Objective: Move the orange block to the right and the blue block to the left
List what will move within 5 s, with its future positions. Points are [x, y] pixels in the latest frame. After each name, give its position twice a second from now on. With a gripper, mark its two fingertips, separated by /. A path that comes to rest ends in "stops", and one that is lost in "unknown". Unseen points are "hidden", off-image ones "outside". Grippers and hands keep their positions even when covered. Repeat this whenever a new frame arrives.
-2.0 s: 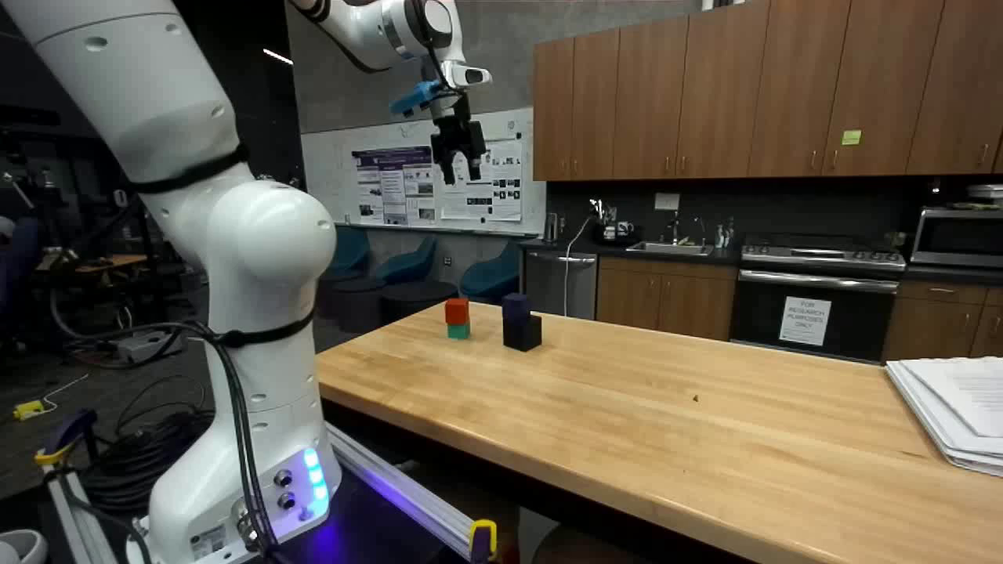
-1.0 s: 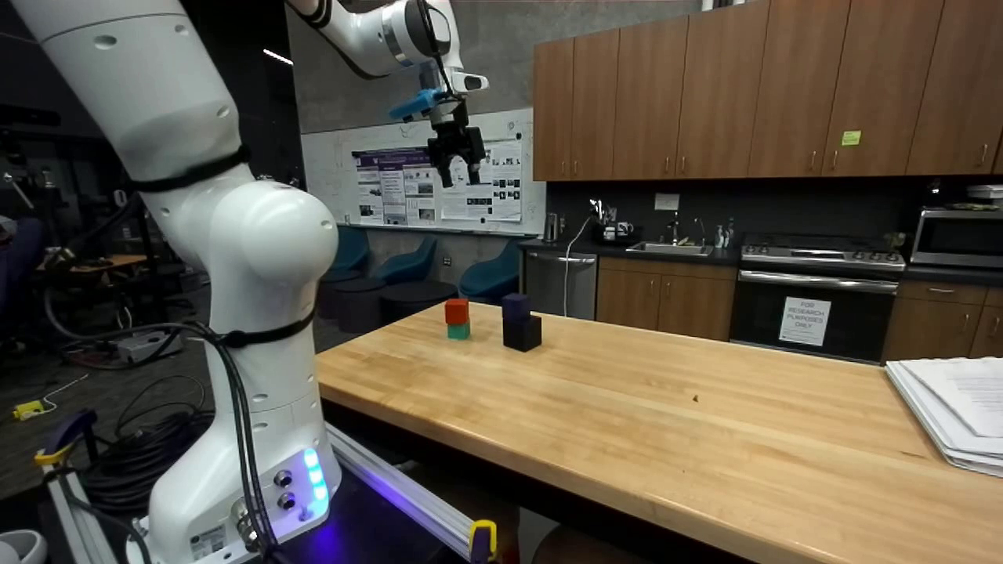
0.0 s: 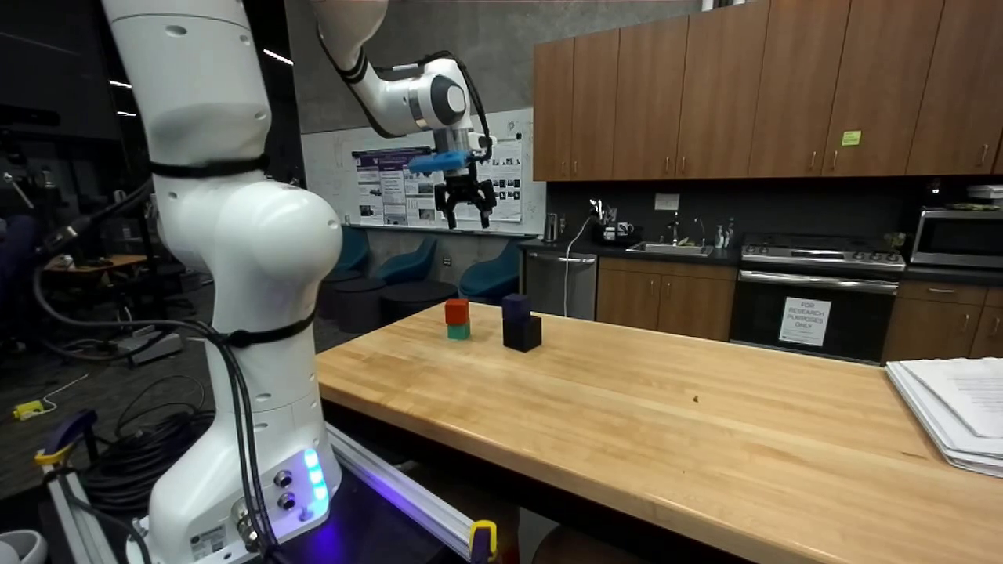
orange block: [456, 312] [456, 312] [456, 312] [456, 311] [455, 301] [455, 291] [454, 283] [466, 290] [490, 302] [510, 318] [528, 330]
gripper: [485, 230]/[455, 230] [486, 260]/[455, 260] [474, 287]/[442, 287] [473, 300]/[439, 300] [469, 312]/[441, 311] [465, 300]/[446, 299] [466, 280]/[446, 280] [475, 289]/[455, 288] [500, 306]/[480, 303] [517, 321]/[499, 318] [535, 333]/[518, 329]

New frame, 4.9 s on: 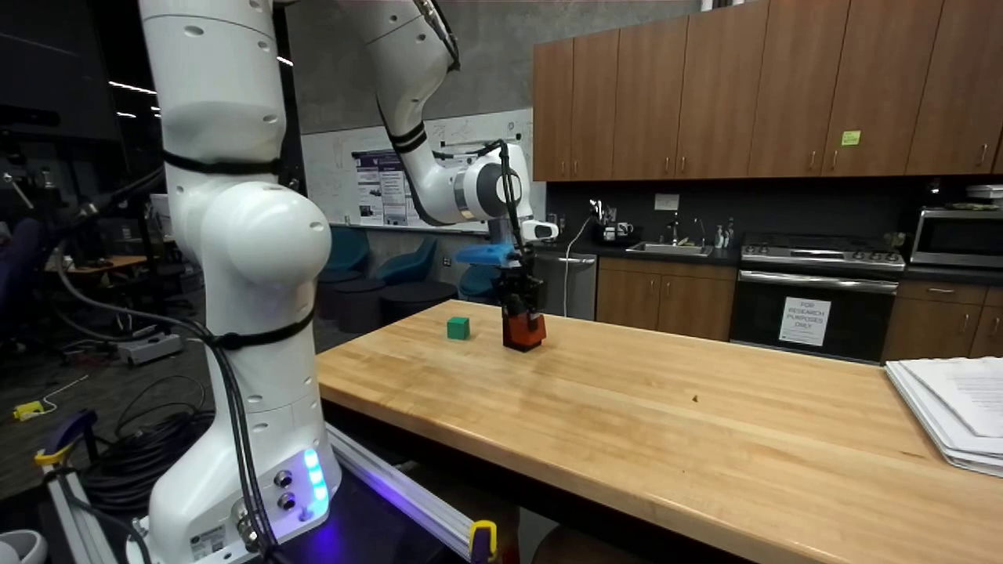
orange block: [527, 329] [538, 340] [538, 347] stops
dark blue block: [516, 307] [516, 307] [516, 307] [516, 307] [516, 307] [516, 307] [516, 307] [516, 307] [504, 305] [490, 302] [470, 303]
gripper: [533, 331]/[516, 327] [545, 345]/[528, 341] [553, 332]/[530, 326] [543, 295]/[515, 291] [511, 281]/[482, 278] [525, 284]/[494, 285] [534, 293]/[502, 294] [537, 300]/[505, 301] [525, 308]/[506, 307] [506, 303]/[487, 303] [481, 304]/[462, 304]

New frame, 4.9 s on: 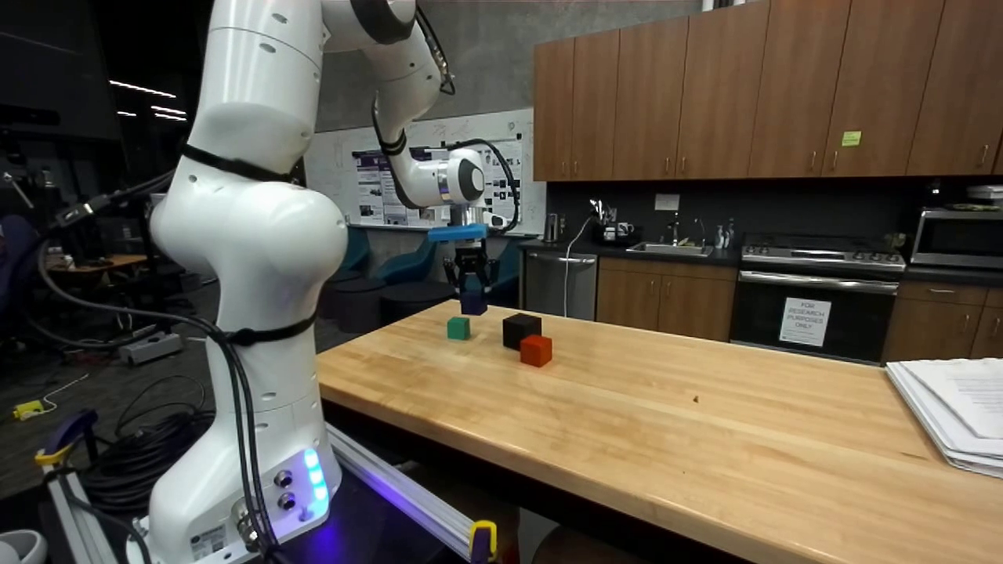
dark blue block: [472, 302] [461, 304] stops
gripper: [484, 303]/[465, 303] [468, 306]/[449, 307] [464, 306]/[445, 306] [461, 309]/[441, 309] [462, 308]/[443, 309] stops

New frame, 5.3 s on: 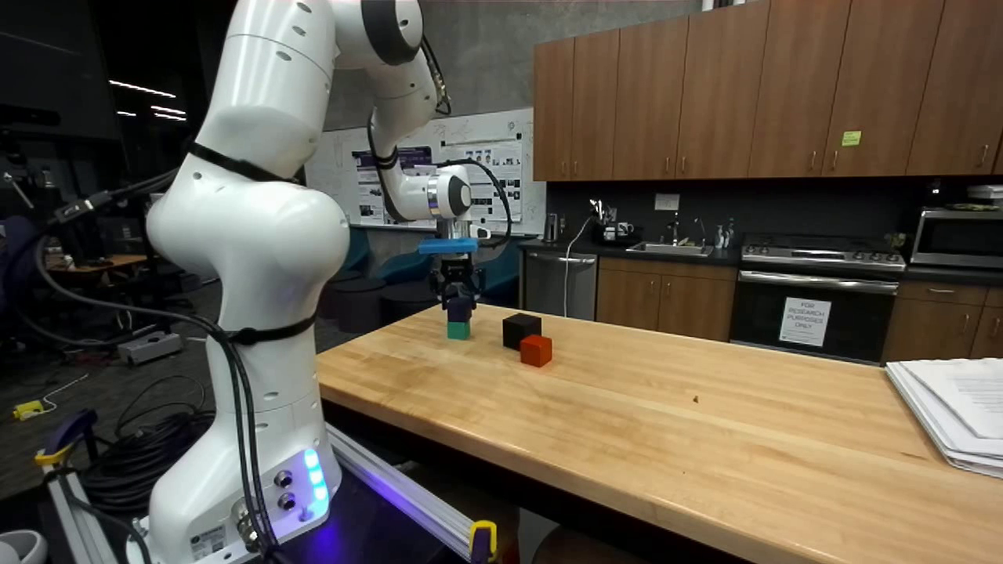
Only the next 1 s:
gripper: [473, 310]/[447, 310] [478, 303]/[446, 303] [485, 277]/[453, 279]

